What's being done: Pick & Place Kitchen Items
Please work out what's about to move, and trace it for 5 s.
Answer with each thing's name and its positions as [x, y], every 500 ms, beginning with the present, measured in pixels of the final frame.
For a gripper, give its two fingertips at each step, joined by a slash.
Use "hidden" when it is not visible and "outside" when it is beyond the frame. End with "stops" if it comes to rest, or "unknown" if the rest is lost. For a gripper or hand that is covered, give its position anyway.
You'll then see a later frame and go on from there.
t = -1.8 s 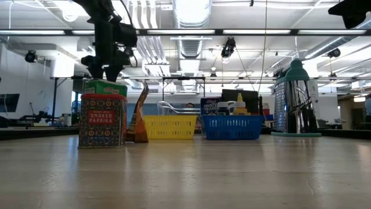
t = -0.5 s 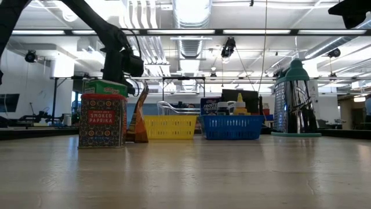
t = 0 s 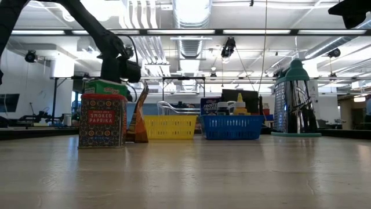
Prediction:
red cereal box: hidden hidden hidden hidden [149, 57] [167, 70] [177, 91] [179, 105] [180, 114] stops
robot's left gripper: [97, 117]/[109, 120] [99, 118]/[107, 120] [98, 118]/[105, 120] [108, 99]/[115, 99] [151, 59]/[155, 55] [169, 72]/[172, 69] [178, 91]/[179, 91] [177, 109]/[177, 111] [180, 116]/[181, 119] [180, 115]/[181, 118] [183, 105]/[183, 110]

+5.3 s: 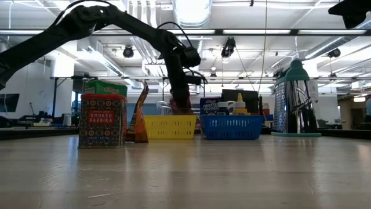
robot's left gripper: [182, 106]/[183, 110] [182, 109]/[183, 113] [181, 108]/[182, 112] [181, 99]/[182, 104] [178, 106]/[179, 111] [177, 105]/[177, 112] [170, 83]/[171, 88] [135, 46]/[142, 40] [102, 39]/[115, 32] [99, 63]/[114, 59] [102, 73]/[121, 66]

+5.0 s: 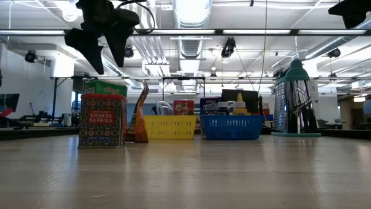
robot's left gripper: [102, 73]/[121, 66] [101, 82]/[121, 76] [102, 98]/[120, 95] [101, 109]/[116, 110] [102, 114]/[118, 116] [100, 117]/[113, 118] [99, 115]/[109, 116] [99, 107]/[110, 106] [99, 117]/[110, 119] [99, 122]/[110, 123] [100, 120]/[108, 121]

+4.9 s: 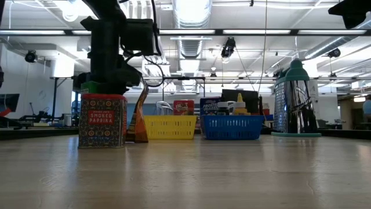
green cereal box: [103, 113] [104, 83] [145, 72] [179, 73] [180, 99] [181, 115] [183, 117] stops
robot's left gripper: [101, 121]/[109, 121] [104, 92]/[111, 91] [155, 52]/[160, 50] [181, 75]/[182, 76] [181, 101]/[180, 103] [182, 115]/[181, 118] [184, 116]/[183, 120] [181, 113]/[179, 119] [182, 107]/[180, 112] [180, 104]/[178, 110] [179, 86]/[179, 91]

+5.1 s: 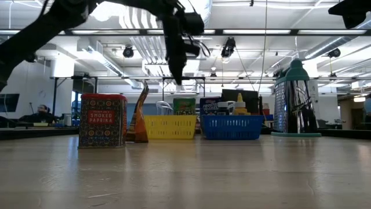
robot's left gripper: [176, 79]/[177, 84] [160, 42]/[169, 41] [111, 31]/[126, 24] [59, 16]/[82, 4] outside outside outside outside outside outside outside

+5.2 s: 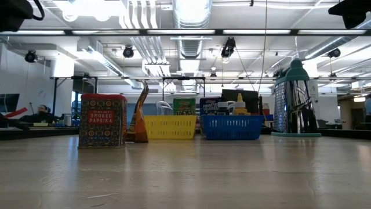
yellow cereal box: hidden hidden hidden hidden hidden hidden [79, 59] [93, 49] [130, 42] [164, 51] [183, 73]
robot's left gripper: outside outside outside outside outside outside [62, 86]/[76, 78] [95, 49]/[105, 42] [137, 44]/[145, 42] [164, 54]/[169, 52] [187, 72]/[190, 73]

